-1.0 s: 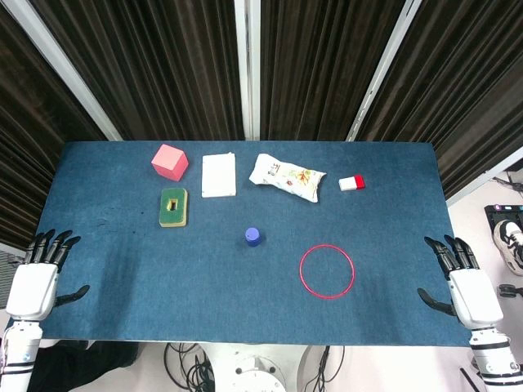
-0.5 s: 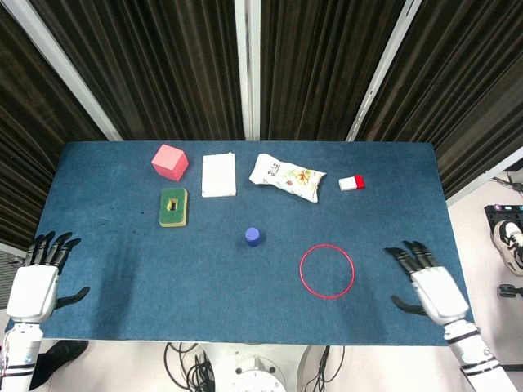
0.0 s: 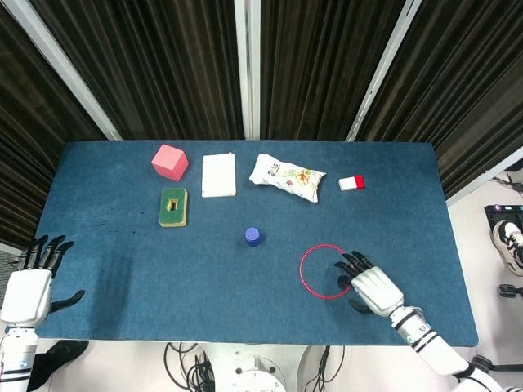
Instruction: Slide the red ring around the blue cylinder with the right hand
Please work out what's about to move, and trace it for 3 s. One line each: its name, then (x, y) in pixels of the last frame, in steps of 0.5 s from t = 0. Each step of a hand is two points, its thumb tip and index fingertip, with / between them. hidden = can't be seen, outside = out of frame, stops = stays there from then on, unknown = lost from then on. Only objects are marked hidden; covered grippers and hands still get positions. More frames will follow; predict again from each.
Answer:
red ring: (327, 271) (327, 271) (331, 276) (317, 257) (273, 235) (258, 243) (259, 246)
right robot hand: (349, 301)/(335, 265) (338, 293)/(329, 266) (337, 292)/(329, 268) (322, 264)/(316, 253) (279, 238)/(276, 229) (285, 259)/(271, 245) (306, 255)/(283, 219)

